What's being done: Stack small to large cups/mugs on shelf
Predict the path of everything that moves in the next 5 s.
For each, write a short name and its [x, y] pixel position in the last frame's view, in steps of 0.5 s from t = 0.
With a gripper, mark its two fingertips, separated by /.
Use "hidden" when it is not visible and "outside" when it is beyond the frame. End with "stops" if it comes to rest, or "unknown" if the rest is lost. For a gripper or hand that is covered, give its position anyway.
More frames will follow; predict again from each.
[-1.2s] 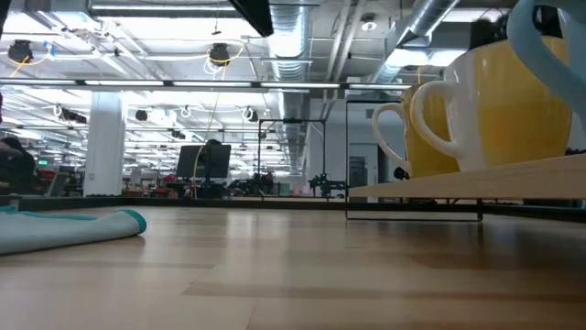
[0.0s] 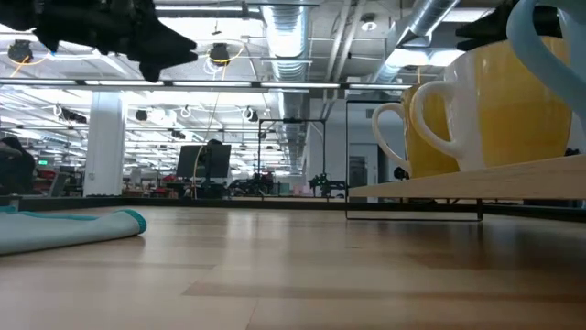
robot's left gripper: [201, 59]/[200, 50] [186, 65]/[184, 56] [179, 87]/[179, 79] [173, 103]/[174, 95] [172, 108]/[173, 102] [163, 95]/[163, 87] [160, 113]/[162, 106] [160, 120]/[162, 114] stops
robot's right gripper: [465, 35]/[467, 50] [478, 38]/[479, 54] [477, 38]/[480, 54] [467, 54]/[469, 69] [464, 63]/[466, 77] [463, 66]/[466, 80] [456, 97]/[460, 111] [455, 107]/[461, 118] stops

